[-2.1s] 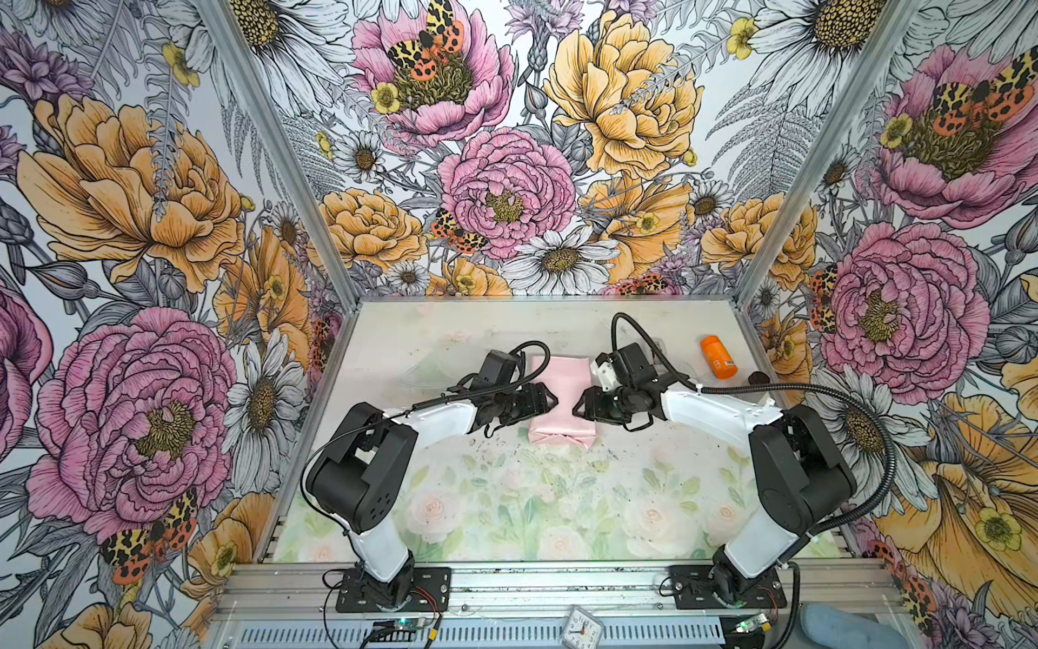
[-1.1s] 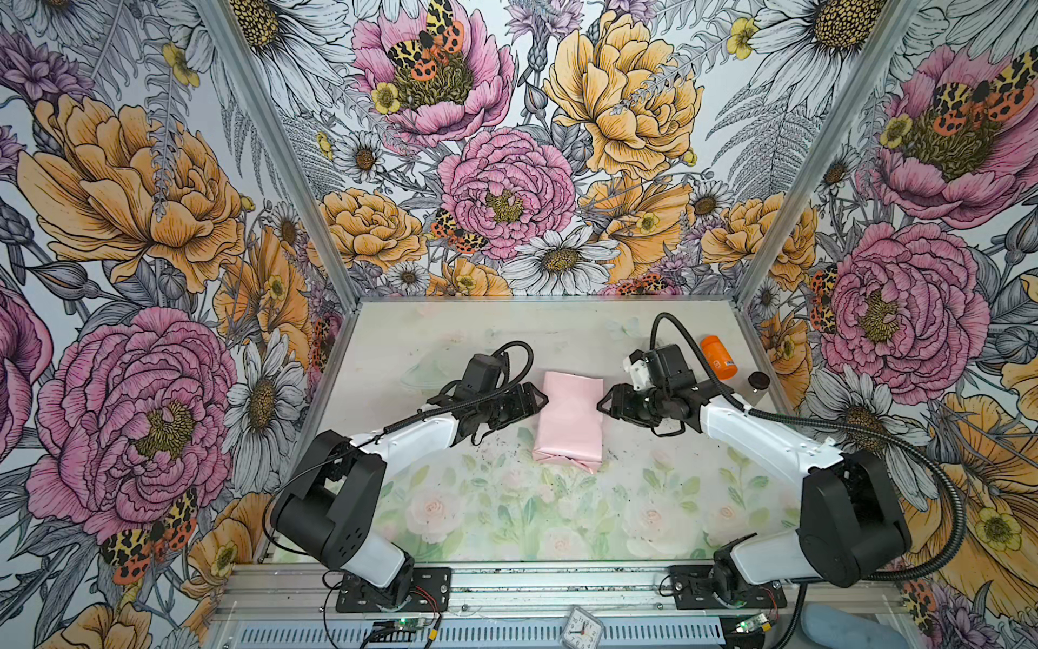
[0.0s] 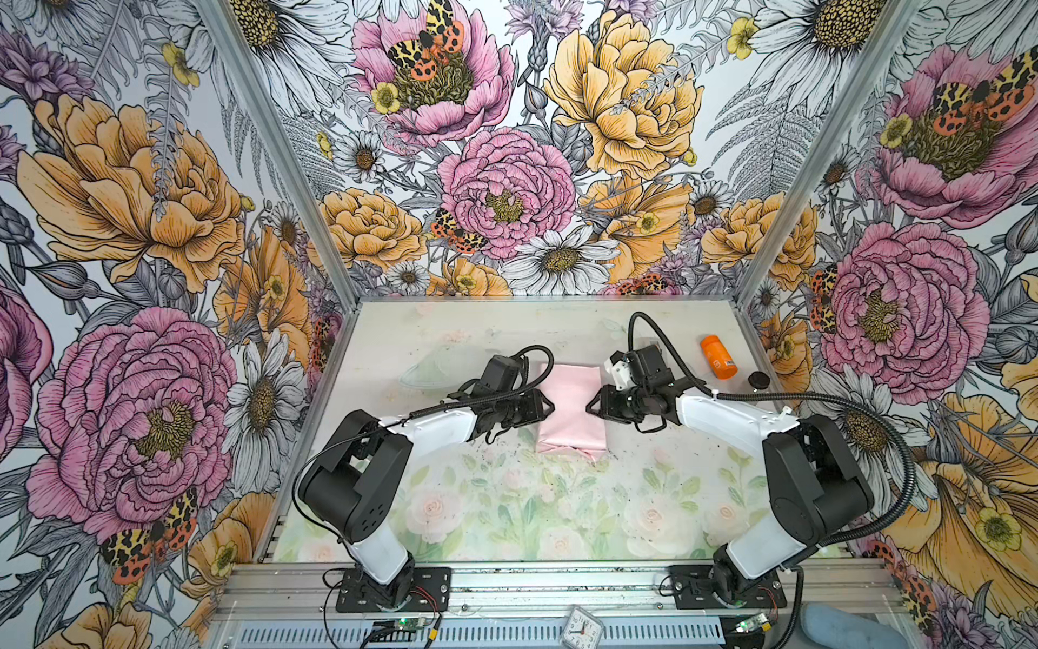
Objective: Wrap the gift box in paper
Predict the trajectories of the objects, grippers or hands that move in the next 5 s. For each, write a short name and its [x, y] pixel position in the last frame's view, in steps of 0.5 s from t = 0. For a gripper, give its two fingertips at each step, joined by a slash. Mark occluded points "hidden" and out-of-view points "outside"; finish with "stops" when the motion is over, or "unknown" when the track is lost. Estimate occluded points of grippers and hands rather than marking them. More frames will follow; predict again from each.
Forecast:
gift box in pink wrapping paper: [573, 410] [576, 415] [579, 419] [580, 423] [579, 427] stops
robot's left gripper: [542, 412]/[555, 408] [547, 398]/[561, 399] [548, 419]/[562, 425] [534, 438]/[559, 450] [530, 432]/[556, 441] [533, 417]/[559, 423] [533, 422]/[560, 425] stops
robot's right gripper: [587, 409]/[596, 411] [592, 402]/[603, 401] [595, 424]/[605, 421] [607, 447]/[624, 442] [607, 448]/[624, 442] [598, 423]/[618, 418] [601, 425]/[621, 423] [605, 431]/[623, 432] [605, 431]/[625, 431] [598, 435]/[618, 434] [600, 426]/[613, 427]

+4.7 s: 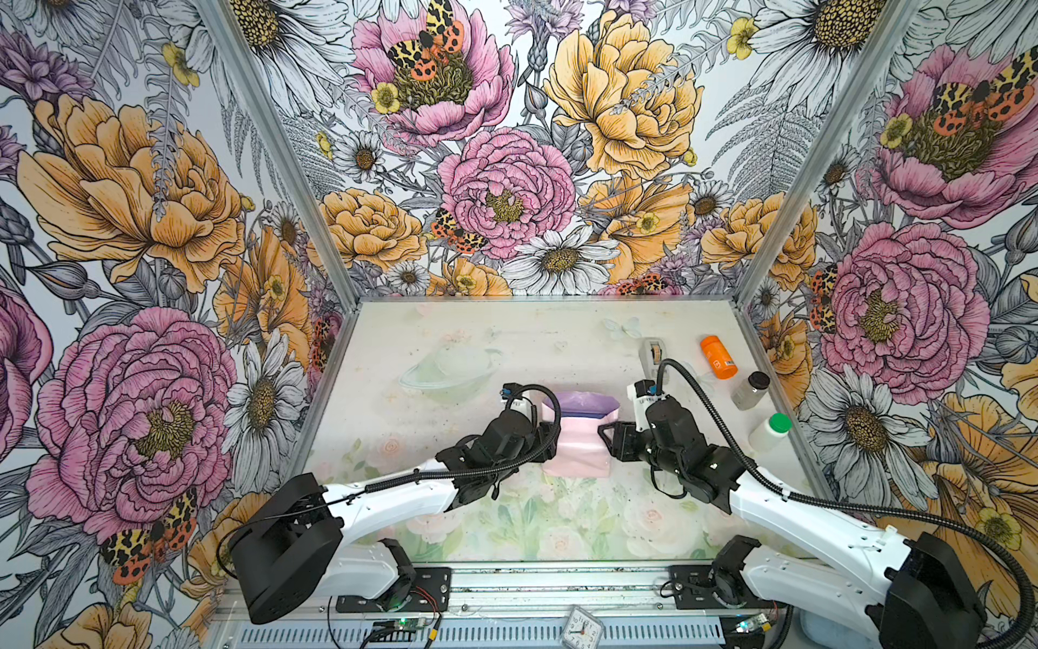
robot's left gripper: [532, 428]/[558, 428] [529, 424]/[552, 423] [533, 419]/[551, 418] [537, 419]/[552, 419] [543, 418]/[551, 418] [547, 417]/[548, 417] [547, 416]/[547, 416] [547, 414]/[548, 414] [535, 408]/[553, 408] [500, 405]/[522, 401] [517, 418]/[537, 414]
robot's right gripper: [601, 429]/[618, 429] [600, 426]/[612, 426] [599, 426]/[612, 427] [604, 426]/[614, 426] [608, 423]/[609, 423] [609, 423]/[610, 423] [611, 420]/[611, 420] [609, 419]/[610, 419] [610, 411]/[624, 411] [632, 407]/[646, 411] [611, 420]/[624, 423]

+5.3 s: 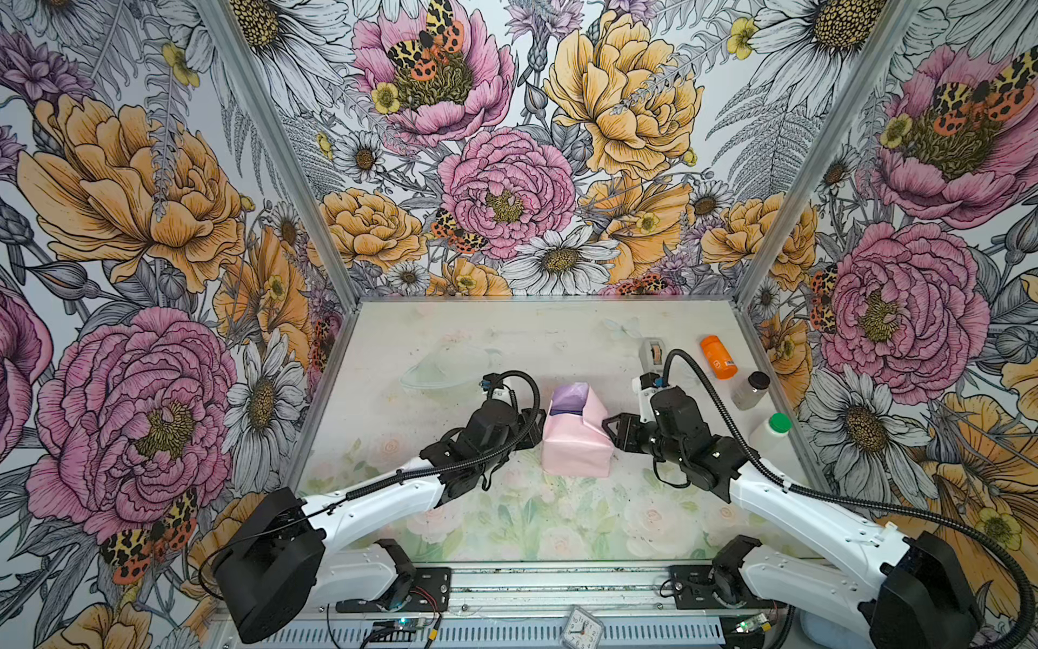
robot's left gripper: [525, 417]/[544, 413] [533, 423]/[552, 419] [533, 423]/[553, 421] [509, 401]/[532, 397] [518, 416]/[541, 413] [519, 414]/[542, 411] [522, 415]/[545, 412] [533, 415]/[555, 413] [544, 416]/[564, 416] stops
robot's right gripper: [603, 424]/[616, 426] [597, 428]/[611, 428] [602, 428]/[617, 427] [600, 429]/[615, 429] [605, 428]/[620, 428] [607, 416]/[621, 418] [599, 428]/[613, 429] [598, 428]/[612, 429] [599, 427]/[613, 428] [591, 423]/[608, 419] [584, 414]/[603, 407]

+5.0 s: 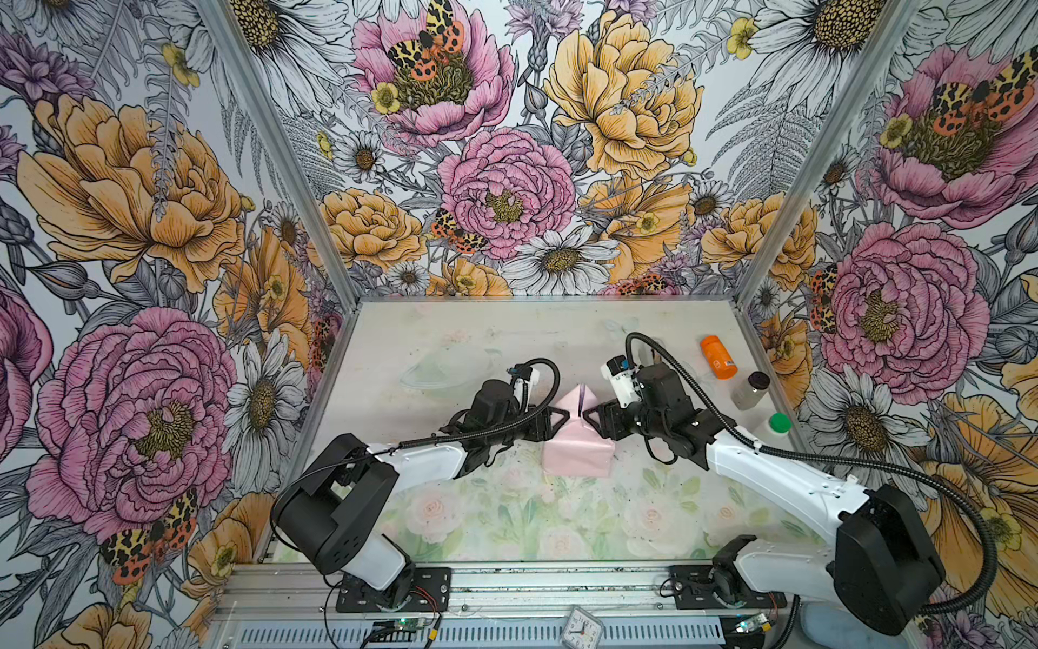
robot's left gripper: [551, 414]/[569, 417] [551, 414]/[568, 417] [563, 407]/[578, 416] [572, 406]/[584, 417] [576, 404]/[586, 414] [580, 402]/[590, 414] [571, 405]/[580, 417] [583, 405]/[590, 418] [547, 376]/[562, 389] [513, 395]/[534, 400] [543, 399]/[561, 406]
robot's right gripper: [584, 414]/[603, 407] [579, 417]/[597, 408] [589, 421]/[607, 412] [600, 431]/[617, 427] [592, 430]/[609, 424] stops

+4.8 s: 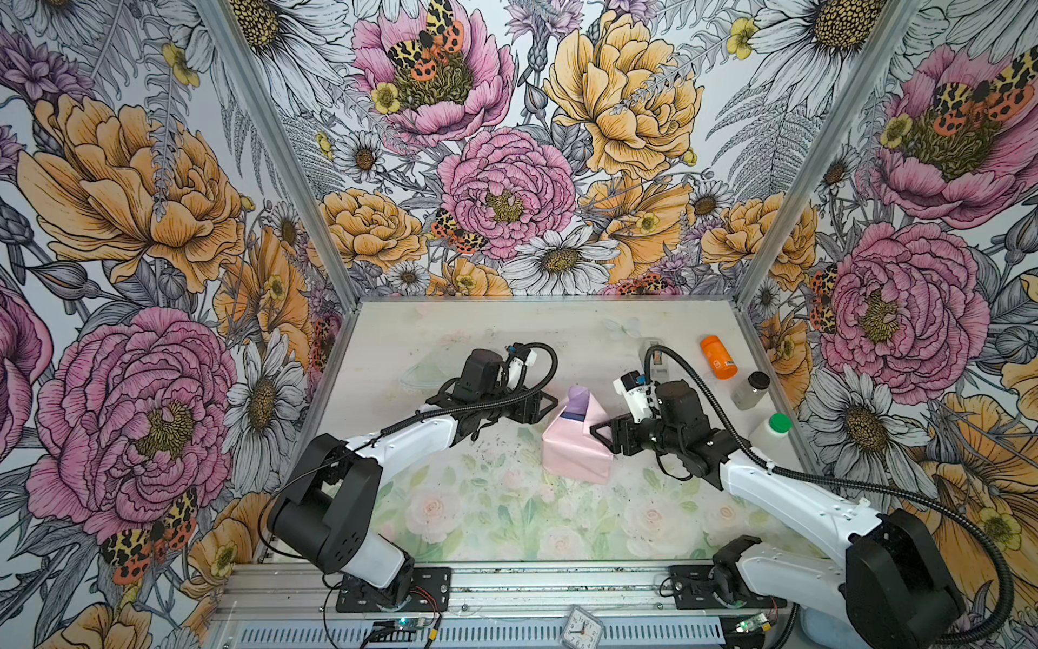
robot's left gripper: [537, 396]/[556, 402] [549, 405]/[567, 413] [548, 404]/[566, 414] [548, 401]/[568, 413] [549, 401]/[569, 415] [547, 402]/[569, 419] [571, 391]/[586, 408] [587, 397]/[596, 411] [589, 407]/[594, 419] stops
robot's right gripper: [591, 431]/[608, 425] [589, 429]/[608, 423] [582, 424]/[601, 419] [581, 422]/[601, 418] [580, 421]/[599, 418] [579, 422]/[599, 418] [579, 422]/[598, 418] [578, 423]/[598, 418] [587, 431]/[607, 425] [604, 449]/[617, 448] [595, 479]/[606, 480]

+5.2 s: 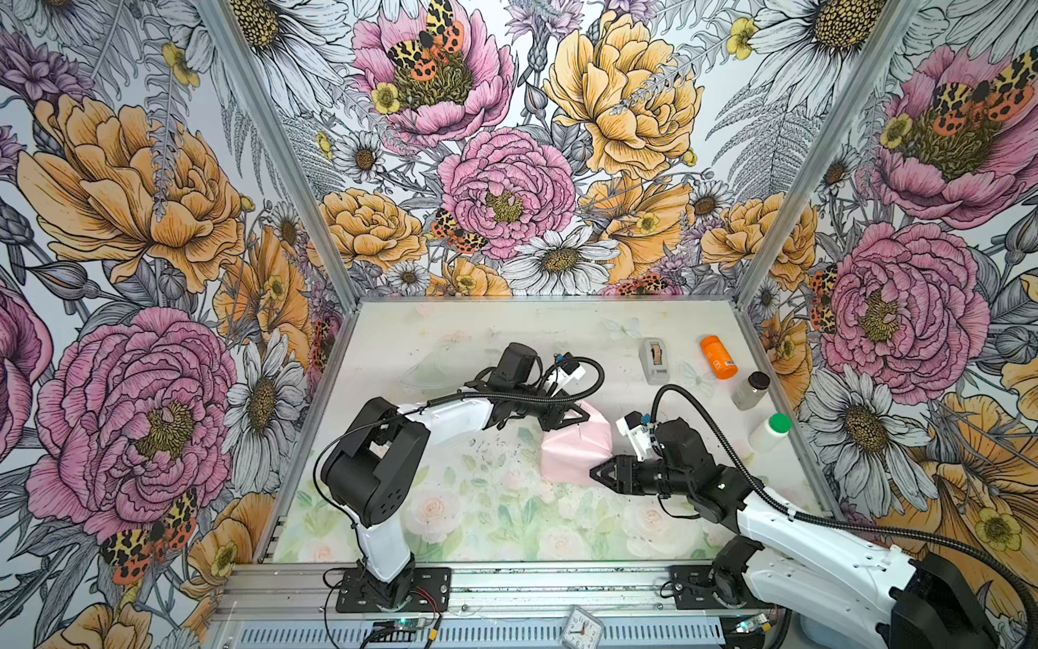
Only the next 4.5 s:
gift box in pink wrapping paper: [576, 443] [567, 435] [558, 427] stops
robot's left gripper: [583, 410]/[587, 417] [563, 405]/[568, 409] [546, 396]/[553, 399] [545, 393]/[551, 397] [545, 393]/[552, 397] [549, 397]/[557, 401] [552, 400]/[563, 405] [549, 403]/[559, 407] [553, 402]/[563, 408] [555, 410]/[571, 420]
robot's right gripper: [591, 472]/[601, 474] [586, 460]/[596, 463] [582, 423]/[592, 426] [587, 406]/[601, 413] [569, 406]/[590, 418] stops

